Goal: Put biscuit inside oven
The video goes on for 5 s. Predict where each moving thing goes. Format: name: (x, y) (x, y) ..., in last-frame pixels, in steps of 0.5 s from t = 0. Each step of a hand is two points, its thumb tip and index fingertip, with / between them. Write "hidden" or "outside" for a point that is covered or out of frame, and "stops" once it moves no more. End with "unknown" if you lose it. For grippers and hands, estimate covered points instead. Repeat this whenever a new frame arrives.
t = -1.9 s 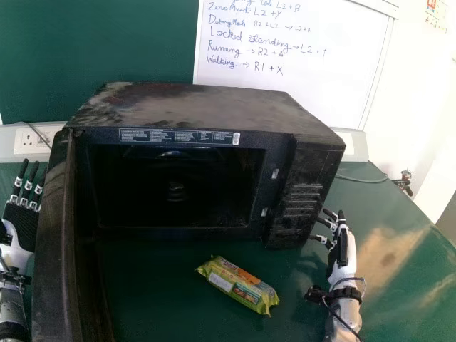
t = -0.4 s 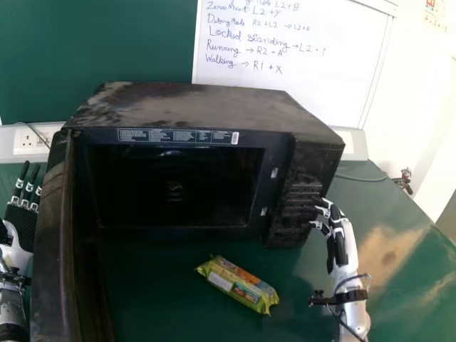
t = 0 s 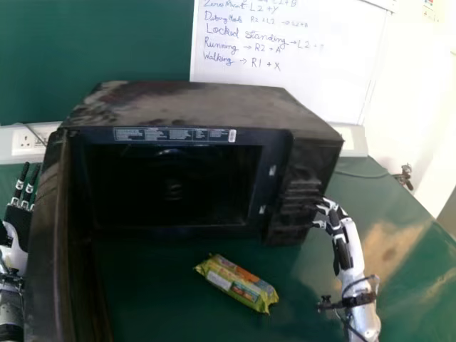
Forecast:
right robot hand: (331, 209)/(314, 198) (285, 224)/(271, 204) (262, 240)/(257, 217) (256, 247)/(255, 221) (247, 259)/(253, 231) (236, 276)/(251, 249) (230, 291)/(244, 262) (228, 296)/(243, 263) (224, 293)/(239, 256) (223, 299)/(242, 263) (221, 304)/(244, 269)

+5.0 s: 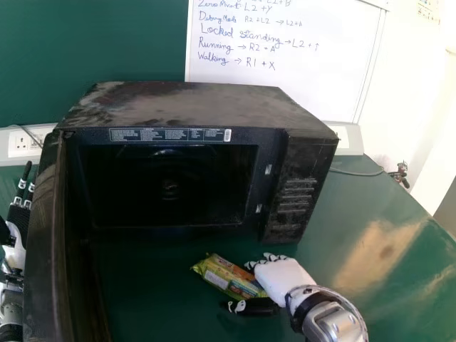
green biscuit packet: (234, 283) (234, 283) (234, 283) (234, 282) (232, 281) (233, 280) (233, 279) (233, 278) (231, 272) (228, 263) (233, 258)
right robot hand: (221, 304)/(244, 269) (221, 303)/(246, 269) (221, 302)/(247, 269) (223, 301)/(247, 270) (226, 299)/(244, 272) (225, 296)/(246, 271) (224, 294)/(246, 270) (224, 291)/(246, 269) (224, 284)/(245, 265) (222, 276)/(244, 259) (225, 271)/(248, 254)

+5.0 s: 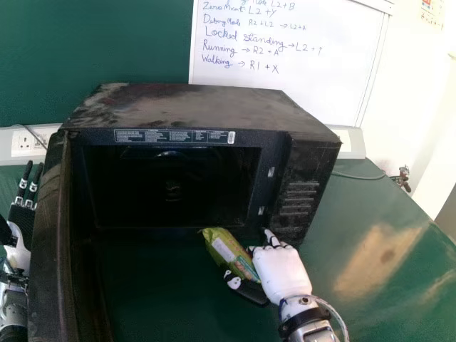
green biscuit packet: (233, 258) (237, 252) (235, 238) (231, 225) (224, 217) (216, 211) (202, 209) (195, 209) (195, 206) (195, 199) (192, 197)
right robot hand: (225, 271)/(248, 254) (230, 262)/(254, 249) (226, 247)/(252, 236) (221, 235)/(249, 224) (215, 228)/(243, 215) (208, 221)/(234, 209) (196, 221)/(219, 205) (190, 220)/(211, 203) (190, 217)/(210, 200) (190, 209)/(210, 194) (186, 209)/(207, 193)

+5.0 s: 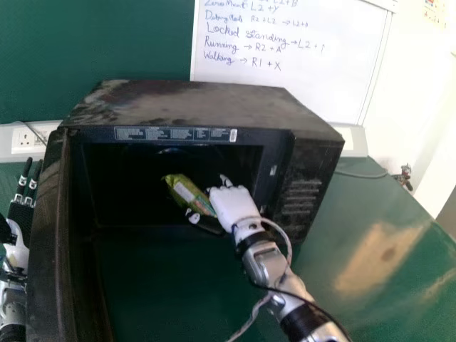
green biscuit packet: (192, 197) (179, 189) (171, 183) (170, 180) (169, 178) (172, 188) (172, 192) (173, 196) stops
right robot hand: (186, 209)/(207, 193) (173, 199)/(194, 185) (166, 194)/(187, 178) (165, 191)/(185, 174) (163, 188)/(183, 170) (162, 187)/(185, 167) (160, 186)/(185, 164) (159, 185)/(185, 160) (165, 193)/(190, 168) (178, 202)/(200, 176) (192, 218)/(209, 191)

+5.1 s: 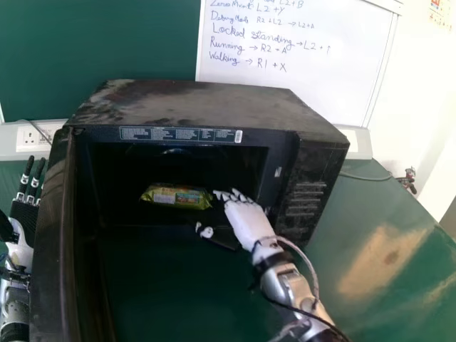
black microwave oven door: (66, 255) (66, 255) (66, 255) (66, 255) (66, 255) (66, 255) (66, 255) (66, 255) (66, 255) (89, 254) (119, 252)
left robot hand: (0, 212)/(32, 156) (0, 212)/(32, 157) (0, 213)/(32, 159) (0, 214)/(32, 159) (0, 214)/(32, 160) (0, 214)/(32, 161) (0, 215)/(32, 161) (0, 216)/(32, 161) (0, 216)/(31, 161) (0, 225)/(31, 162) (0, 236)/(31, 163)
right robot hand: (195, 222)/(210, 194) (202, 224)/(213, 199) (229, 224)/(231, 203) (264, 217)/(252, 204) (296, 221)/(272, 213) (316, 219)/(289, 217) (326, 218)/(299, 220) (334, 219)/(306, 224) stops

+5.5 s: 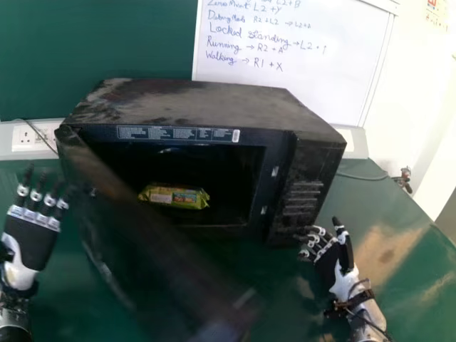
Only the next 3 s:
black microwave oven door: (148, 251) (172, 214) (175, 187) (176, 189) (176, 189) (175, 187) (176, 184)
left robot hand: (0, 247)/(31, 165) (0, 236)/(51, 171) (0, 233)/(63, 177) (0, 247)/(88, 204) (58, 274)/(155, 227) (119, 216)/(163, 200) (128, 198)/(164, 190)

